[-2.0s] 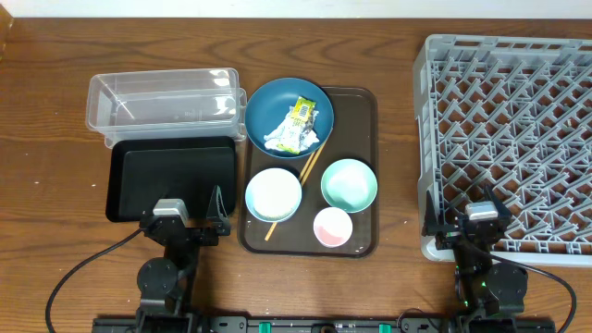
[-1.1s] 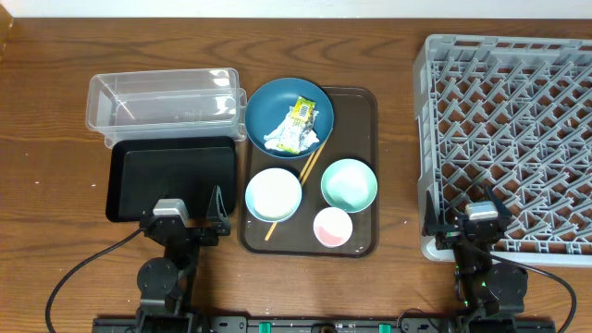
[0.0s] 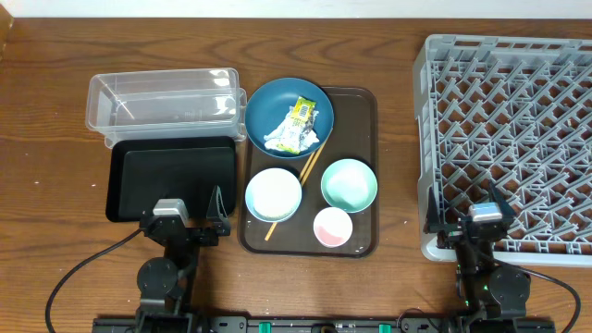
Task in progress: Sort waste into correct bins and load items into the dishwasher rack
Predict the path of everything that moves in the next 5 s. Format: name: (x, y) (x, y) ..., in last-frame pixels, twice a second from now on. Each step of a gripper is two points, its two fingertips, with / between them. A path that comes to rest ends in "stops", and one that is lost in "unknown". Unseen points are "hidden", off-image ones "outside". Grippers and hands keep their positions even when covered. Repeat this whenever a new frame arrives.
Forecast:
yellow snack wrapper: (296, 125) (296, 125) (296, 125) (296, 125) (296, 125) (296, 125) (293, 125) (249, 56) hidden (195, 103) (195, 103)
robot's left gripper: (170, 190)/(218, 189) (169, 178)/(217, 175) (175, 172)/(224, 169) (195, 121)/(242, 120) (259, 107)/(296, 116) (281, 127)/(303, 134) (290, 131)/(291, 131) (240, 79)/(241, 79) (193, 81)/(212, 80) (265, 99)/(287, 104) (288, 124)/(301, 128)
robot's right gripper: (432, 188)/(485, 183) (451, 164)/(508, 164) (434, 140)/(487, 137) stops

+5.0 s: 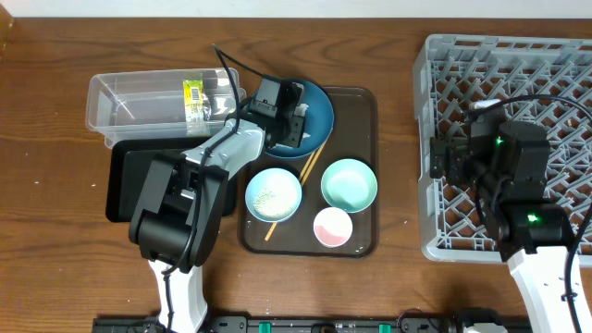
crumpled white napkin: (286, 127) (262, 92) (214, 57) (193, 81) (173, 104) (165, 114) stops
light blue bowl: (273, 194) (273, 194) (273, 194) (273, 194) (273, 194) (273, 194) (272, 194) (270, 190) (250, 182) (219, 171) (189, 161)
white rice: (274, 195) (274, 195) (274, 195) (274, 195) (274, 195) (274, 195) (273, 195) (271, 192) (249, 186) (215, 179) (180, 173)
robot's left gripper: (288, 124)/(301, 128) (276, 101)/(278, 102) (185, 73)/(190, 72) (181, 91)/(202, 90) (264, 150)/(284, 154) (289, 181)/(309, 184) (291, 189)/(309, 192) (298, 192)/(299, 192) (295, 184)/(296, 185) (235, 147)/(236, 147) (192, 147)/(192, 146)

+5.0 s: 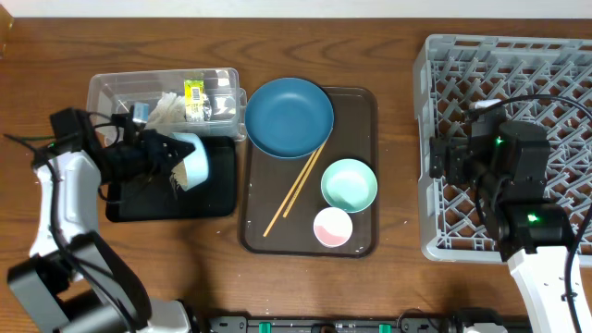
light blue bowl: (189, 161) (181, 154) (179, 152) (177, 156) (182, 162) (215, 167) (255, 182) (268, 187) (268, 187) hidden (268, 187)
white rice: (180, 173) (176, 181) stops
pink cup: (332, 227) (332, 227) (332, 227) (332, 227) (332, 227) (332, 227) (332, 227) (332, 227) (332, 227) (329, 225) (321, 211)
robot's left gripper: (192, 147)/(192, 146) (170, 138)/(170, 137) (167, 137)/(166, 136) (169, 141)/(168, 140) (172, 144)/(172, 143) (225, 157)/(225, 156) (290, 185)/(291, 185) (284, 188)/(300, 192) (309, 207)/(326, 219) (309, 224)/(317, 229) (309, 190)/(310, 190)

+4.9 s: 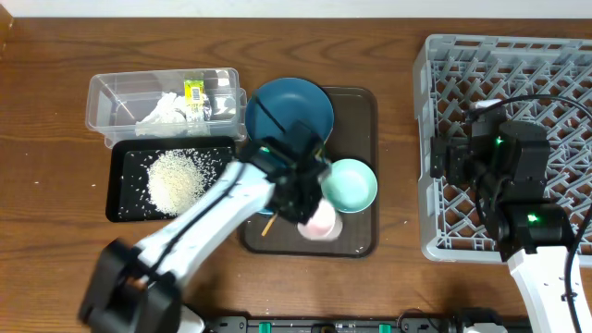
pink cup: (319, 220) (328, 175) (338, 130) (343, 124) (346, 123) (371, 99) (449, 91) hidden (590, 197) (584, 206) (586, 203)
robot's left gripper: (309, 212)/(310, 213) (294, 106)/(294, 106) (327, 122)/(327, 122) (337, 130)/(337, 130) (335, 129)/(337, 129) (284, 130)/(297, 126) (238, 125)/(257, 123) (235, 125)/(255, 123) (235, 125)/(255, 123) (233, 125)/(256, 123) (223, 137)/(246, 134)
robot's right gripper: (433, 139)/(485, 137) (397, 119)/(436, 113) (357, 133)/(367, 109) (349, 147)/(348, 115) (348, 139)/(348, 122) (377, 106)/(382, 96) (443, 97)/(459, 100) (576, 123)/outside outside (584, 164)/outside (505, 110)/(534, 127)

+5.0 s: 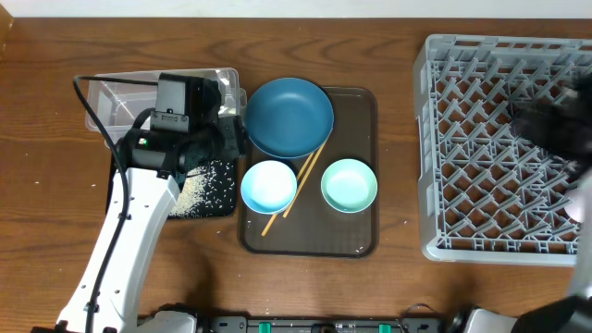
mint green bowl: (349, 185) (349, 185) (350, 182) (355, 164) (486, 64) hidden hidden hidden hidden hidden hidden
robot's left gripper: (223, 137)/(246, 134) (206, 150)/(232, 147) stops
robot's right gripper: (505, 110)/(534, 127) (376, 137)/(402, 134) (365, 167)/(370, 166) (375, 164)/(375, 164) (534, 52)/(534, 52) outside outside outside outside (532, 65)/(555, 68) (411, 78)/(432, 76)

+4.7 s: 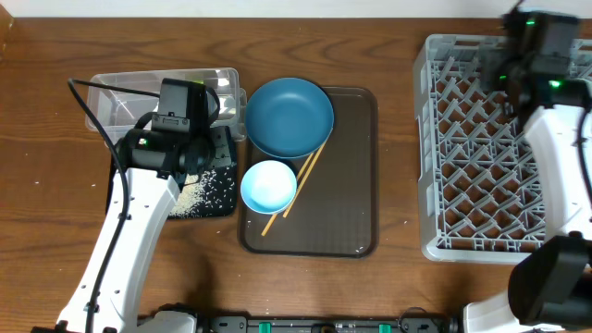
light blue bowl: (268, 187) (268, 187) (268, 187) (270, 190) (308, 161) (396, 79) (525, 38) (565, 64) (549, 78) (526, 89) (521, 91)
robot's left gripper: (204, 150)/(231, 146) (204, 150)/(230, 146) (156, 173)/(182, 161) (151, 175)/(177, 162) stops
robot's right gripper: (482, 62)/(504, 63) (362, 99)/(382, 94) (294, 160)/(311, 154) (292, 186)/(296, 185) (309, 171)/(309, 171) (435, 70)/(435, 70) (586, 25)/(586, 25) (586, 56)/(586, 56) (553, 79)/(553, 79) (486, 80)/(506, 76) (366, 74)/(386, 70)

